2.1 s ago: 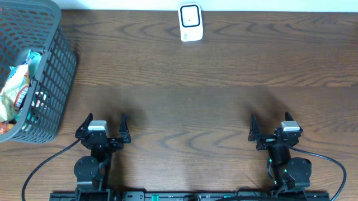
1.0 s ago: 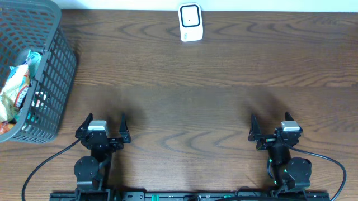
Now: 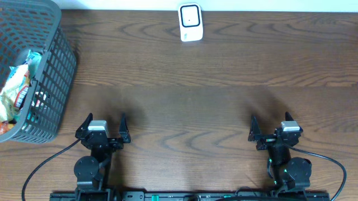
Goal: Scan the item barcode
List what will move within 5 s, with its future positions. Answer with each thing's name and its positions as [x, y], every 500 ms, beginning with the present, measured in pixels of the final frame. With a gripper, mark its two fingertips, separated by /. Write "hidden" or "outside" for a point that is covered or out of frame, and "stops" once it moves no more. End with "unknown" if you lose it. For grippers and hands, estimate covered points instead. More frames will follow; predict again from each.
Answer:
robot's left gripper: [93, 114]/[123, 114] [93, 114]/[123, 114] [101, 113]/[129, 115] [119, 114]/[144, 123] [123, 114]/[148, 125] [121, 111]/[147, 123] [104, 94]/[135, 105] [92, 51]/[128, 60] outside/[94, 6] outside outside

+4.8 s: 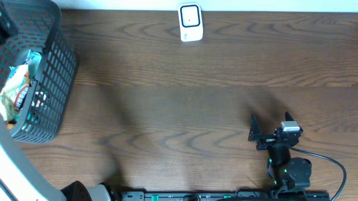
white and yellow snack bag: [13, 93] [13, 93] [13, 93] [13, 93] [13, 93] [13, 93] [16, 92] [14, 88] [5, 79] [29, 51] [78, 43]
robot's left gripper: outside/[3, 7] outside outside/[2, 62] outside/[13, 67] outside/[24, 82] outside/[24, 85] [5, 92]/[32, 92] [14, 91]/[19, 90] outside outside [93, 37]/[93, 36]

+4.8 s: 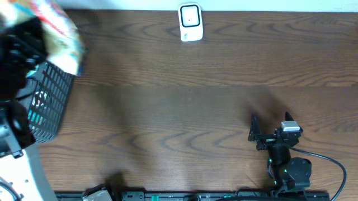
white and yellow snack bag: [49, 31] [121, 62] [167, 89] [173, 100] [172, 100] [172, 100] [175, 102] [178, 104] [175, 100] [177, 102] [178, 103]
robot's left gripper: [47, 22]/[48, 22] [136, 59]/[137, 59] [165, 78]/[166, 78] [170, 87]/[176, 87] [132, 77]/[162, 70] [144, 89]/[160, 86] [175, 106]/[188, 105] [182, 110]/[196, 110] [159, 73]/[175, 70] [166, 88]/[181, 87] [169, 93]/[185, 94]

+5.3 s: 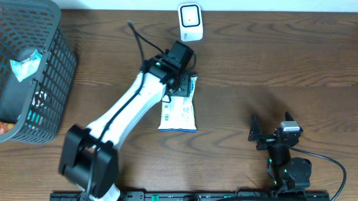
robot's left gripper: [165, 88]/[184, 89] [170, 113]/[187, 114] [168, 113]/[191, 114] [165, 93]/[192, 94] [132, 62]/[164, 63] [107, 51]/[143, 50] [80, 22]/[122, 19] outside/[24, 22] outside/[4, 53] outside outside/[4, 44]

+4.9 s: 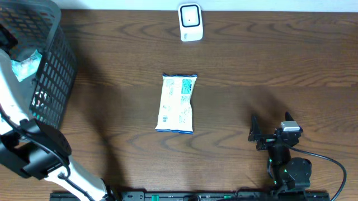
small teal packet: [26, 66] [26, 66] [26, 66] hidden hidden hidden hidden hidden hidden hidden [40, 71]
robot's left gripper: outside outside/[25, 64] [9, 63]/[36, 69] [20, 57]/[42, 63] [26, 60]/[39, 64] [21, 56]/[40, 60] [28, 59]/[46, 65] [23, 70]/[41, 77] [22, 67]/[37, 73] [29, 69]/[30, 70] [34, 57]/[35, 57]

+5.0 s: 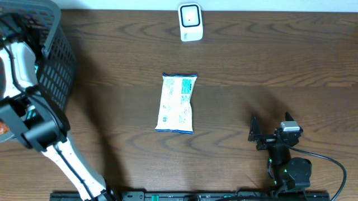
robot's left gripper: [34, 57]/[35, 57] [7, 34]/[8, 33] outside/[22, 29] outside/[27, 46] [22, 68]/[47, 62] [32, 65]/[56, 61] [36, 74]/[58, 71] [35, 75]/[52, 73] [36, 79]/[43, 77] [36, 79]/[38, 79] outside

